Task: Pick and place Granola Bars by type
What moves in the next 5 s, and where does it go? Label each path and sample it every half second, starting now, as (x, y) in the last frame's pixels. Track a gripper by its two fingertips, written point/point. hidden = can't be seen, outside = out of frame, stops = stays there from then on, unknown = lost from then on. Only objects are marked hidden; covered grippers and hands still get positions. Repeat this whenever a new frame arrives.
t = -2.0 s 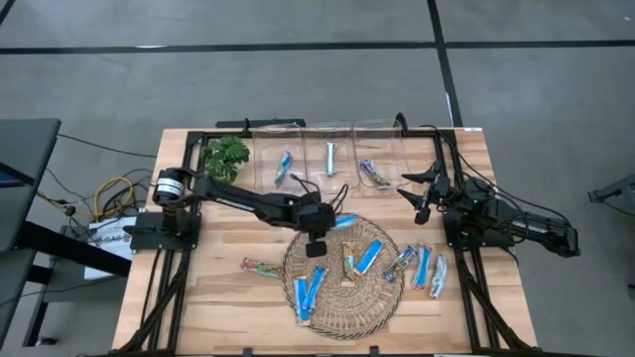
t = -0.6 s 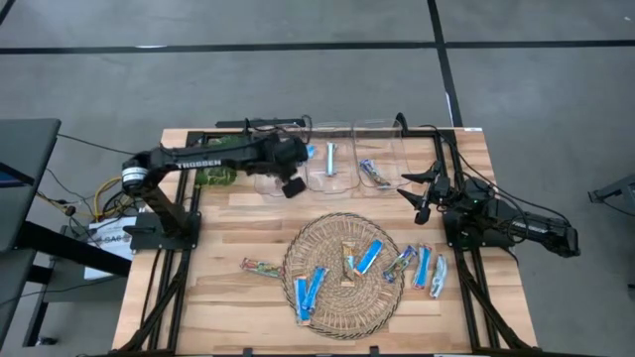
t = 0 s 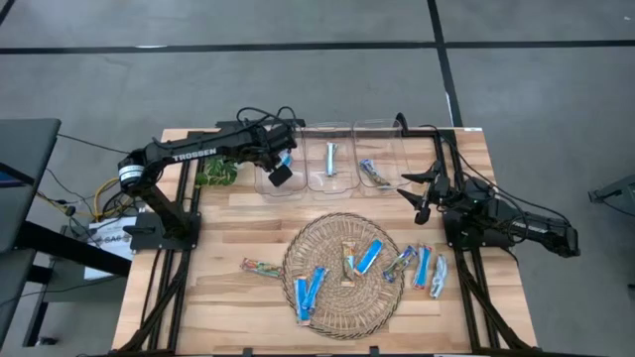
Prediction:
blue granola bar: (278, 164) (286, 181) (285, 181) (285, 180) (285, 180) (285, 180) (285, 180) (285, 180) (285, 180) (285, 180) hidden
green and red granola bar: (261, 268) (261, 268) (261, 268) (261, 268) (261, 268) (261, 268) (261, 268) (261, 268) (263, 268) (301, 257) (325, 230)
robot's left gripper: (270, 157)/(272, 159) (268, 154)/(274, 162) (281, 178)/(285, 189) (289, 240)/(285, 252) (272, 254)/(267, 265) (262, 271)/(257, 282) (266, 261)/(262, 272) (262, 262)/(259, 273) (263, 267)/(262, 270) (304, 263)/(304, 266) (337, 233)/(337, 237)

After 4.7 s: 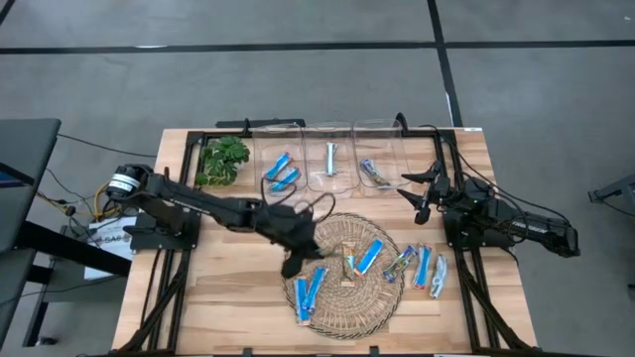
green and red granola bar: (319, 252) (328, 215) (310, 172) (290, 157) (282, 166) (281, 178) hidden hidden (286, 178) stops
robot's left gripper: (324, 254)/(324, 257) (337, 222)/(337, 225) (312, 166)/(313, 169) (279, 159)/(281, 162) (279, 160)/(282, 164) (282, 161)/(288, 170) (312, 201)/(313, 212) (298, 276)/(291, 287) (287, 272)/(278, 280) (302, 283)/(293, 288) (304, 294)/(294, 300)

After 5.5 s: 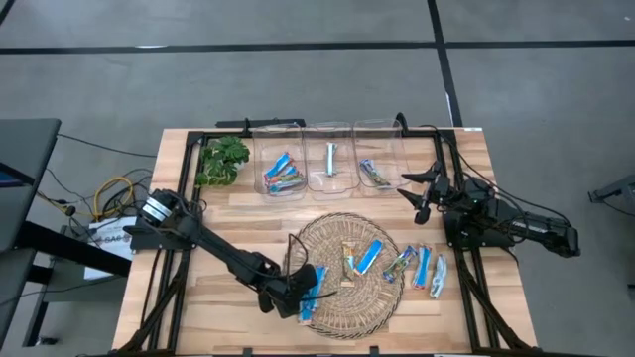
blue granola bar: (304, 300) (314, 301) (331, 298) (369, 280) (372, 239) (359, 159) (342, 132) (328, 157) (328, 178) (328, 178) hidden
robot's left gripper: (308, 293)/(299, 298) (303, 296)/(301, 297) (328, 296)/(328, 296) (365, 287)/(365, 288) (372, 238)/(372, 238) (358, 146)/(358, 146) (340, 135)/(340, 136) (322, 148)/(322, 148) (318, 145)/(322, 154) (341, 153)/(344, 164) (373, 192)/(369, 204)

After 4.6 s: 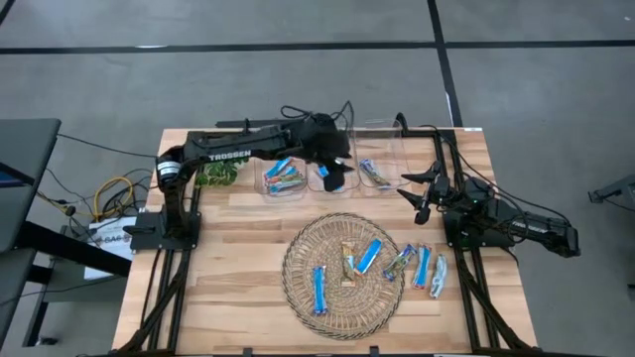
blue granola bar: (319, 290) (319, 290) (319, 290) (319, 290) (319, 290) (319, 290) (321, 288) (338, 287) (355, 287) (371, 275) (387, 255)
robot's left gripper: (350, 158)/(352, 169) (372, 200)/(368, 212) (342, 251)/(333, 262) (312, 274)/(300, 280) (316, 280)/(306, 284) (323, 288)/(313, 293) (328, 290)/(318, 295) (326, 292)/(322, 294) (351, 295)/(349, 298) (391, 285)/(390, 290) (398, 254)/(397, 259)

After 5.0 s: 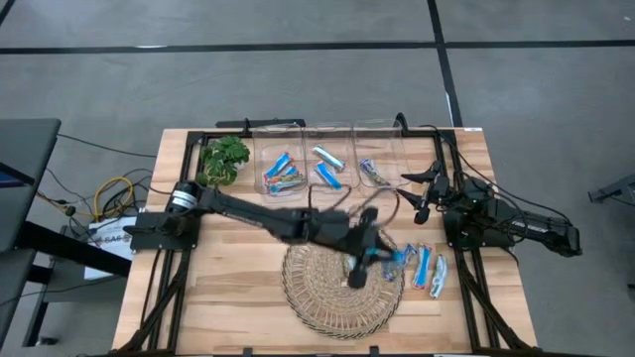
blue granola bar: (387, 255) (378, 176) (373, 131) (375, 136) (377, 137) (377, 154) (383, 155) stops
robot's left gripper: (398, 254)/(397, 259) (388, 152)/(389, 155) (373, 120)/(374, 123) (380, 130)/(381, 134) (381, 133)/(382, 136) (379, 128)/(381, 138) (380, 129)/(382, 141) (376, 145)/(378, 156) (332, 160)/(335, 171) (282, 173)/(285, 185) (258, 184)/(261, 196)

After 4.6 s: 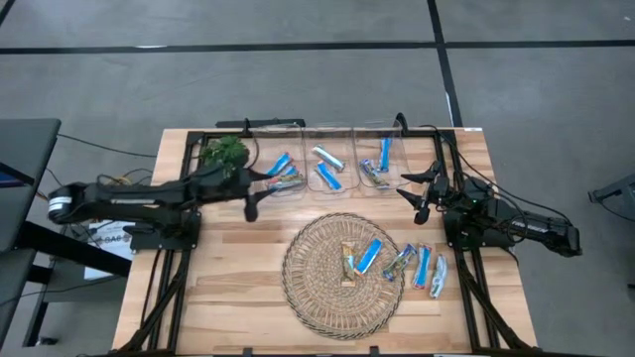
robot's left gripper: (275, 176)/(278, 188) (256, 184)/(258, 196) (246, 183)/(249, 194) (247, 189)/(248, 201) stops
robot's right gripper: (396, 189)/(401, 176) (396, 189)/(401, 176) (396, 189)/(401, 176) (396, 189)/(401, 176) (396, 189)/(401, 176) (396, 189)/(401, 176) (396, 189)/(401, 176) (399, 183)/(399, 185) (376, 204)/(378, 195) (353, 232)/(356, 219) (344, 252)/(354, 245)

